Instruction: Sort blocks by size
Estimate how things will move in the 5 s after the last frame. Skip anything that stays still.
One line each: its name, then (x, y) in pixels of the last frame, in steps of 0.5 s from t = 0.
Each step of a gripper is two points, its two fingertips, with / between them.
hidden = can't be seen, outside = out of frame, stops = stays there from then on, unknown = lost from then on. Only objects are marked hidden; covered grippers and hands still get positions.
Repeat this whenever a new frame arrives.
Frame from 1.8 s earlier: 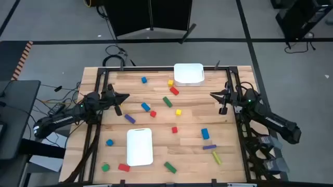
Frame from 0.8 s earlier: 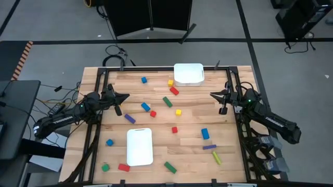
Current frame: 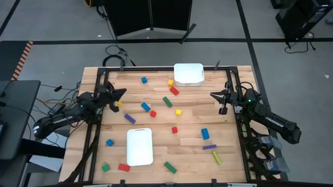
robot's left gripper: (126, 90)/(126, 90) (129, 102)/(128, 102) (131, 92)/(131, 95) (121, 91)/(127, 99) (115, 94)/(122, 102) (115, 96)/(122, 104) (116, 98)/(122, 104) (115, 102)/(121, 107) (118, 101)/(122, 105) (118, 102)/(121, 105) (133, 97)/(135, 100)
robot's right gripper: (210, 95)/(210, 93) (211, 93)/(211, 92) (217, 90)/(217, 88) (216, 90)/(216, 89) stops

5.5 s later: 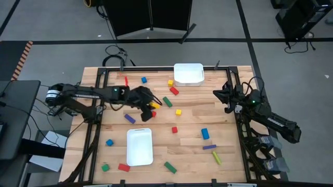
yellow long block: (155, 105) (172, 96) (174, 86) (177, 78) (183, 75) (184, 76) (183, 77) stops
yellow cube: (178, 112) (178, 112) (178, 112) (178, 112) (178, 112) (178, 112) (178, 112) (178, 112) (175, 115) (165, 123) (156, 131)
robot's left gripper: (154, 103)/(155, 107) (171, 94)/(173, 97) (175, 93)/(176, 97) (175, 75)/(177, 78) (183, 72)/(186, 74) (182, 70)/(186, 76) (156, 76)/(159, 81) (140, 88)/(142, 92) stops
robot's right gripper: (213, 92)/(213, 91) (212, 93)/(212, 92) (212, 93)/(212, 92) (212, 91)/(213, 90) (212, 91)/(212, 90) (212, 93)/(212, 92) (202, 97)/(202, 95) (184, 111)/(185, 105) (178, 117)/(180, 108) (175, 116)/(177, 110) (159, 127)/(159, 122)

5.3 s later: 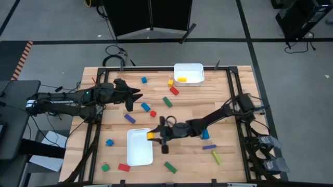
yellow cube: (150, 136) (148, 154) (148, 158) stops
green long block: (168, 102) (168, 102) (168, 102) (168, 102) (168, 102) (168, 102) hidden hidden (187, 71) (189, 76) (191, 77)
robot's left gripper: (140, 90)/(143, 95) (139, 94)/(141, 98) (145, 101)/(147, 106) (161, 97)/(162, 102) (169, 95)/(168, 102) (168, 98)/(166, 105) (167, 101)/(166, 106) (179, 94)/(179, 97) (187, 71)/(189, 73) (186, 71)/(190, 75) (183, 66)/(186, 71)
robot's right gripper: (147, 139)/(147, 134) (143, 147)/(142, 136) (172, 116)/(174, 107) (186, 108)/(188, 99) (191, 110)/(192, 101) (191, 111)/(193, 101) (191, 110)/(193, 101) (192, 112)/(193, 103) stops

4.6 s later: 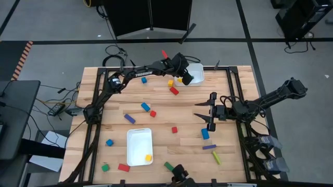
robot's left gripper: (185, 71)/(190, 76) (181, 64)/(185, 69) (171, 66)/(174, 71) (155, 80)/(158, 85) (138, 87)/(141, 91) stops
robot's right gripper: (194, 114)/(195, 105) (193, 114)/(194, 105) (187, 110)/(188, 103) (175, 112)/(177, 105) (156, 119)/(158, 111) (152, 120)/(154, 112) (151, 117)/(154, 109) stops

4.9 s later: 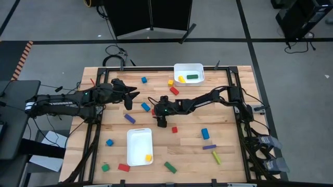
red cube: (154, 112) (154, 112) (154, 112) (154, 112) (154, 112) (154, 112) (154, 112) (154, 113) (147, 122) (146, 133) (142, 140)
robot's right gripper: (153, 118)/(154, 109) (155, 117)/(156, 109) (154, 116)/(155, 108) (154, 115)/(155, 108) (154, 115)/(155, 108) (154, 115)/(155, 108) (152, 117)/(153, 111) (152, 116)/(152, 112) (145, 128)/(144, 123) (144, 139)/(143, 133) (144, 139)/(143, 130)

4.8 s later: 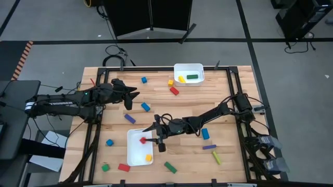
blue long block: (146, 107) (146, 107) hidden (146, 107) (146, 107) hidden hidden (175, 73) (180, 70) (180, 73) (180, 74)
robot's left gripper: (137, 89)/(140, 93) (138, 93)/(141, 97) (150, 100)/(152, 105) (147, 99)/(144, 107) (147, 102)/(144, 109) (145, 104)/(143, 111) (147, 105)/(146, 109) (172, 79)/(174, 82) (181, 70)/(184, 72) (179, 66)/(186, 71) (171, 61)/(176, 66)
robot's right gripper: (144, 140)/(143, 132) (153, 126)/(153, 118) (181, 109)/(181, 102) (183, 109)/(183, 102) (182, 109)/(183, 102) (183, 109)/(183, 102) (183, 109)/(183, 102) (183, 115)/(182, 108) (183, 117)/(182, 111) stops

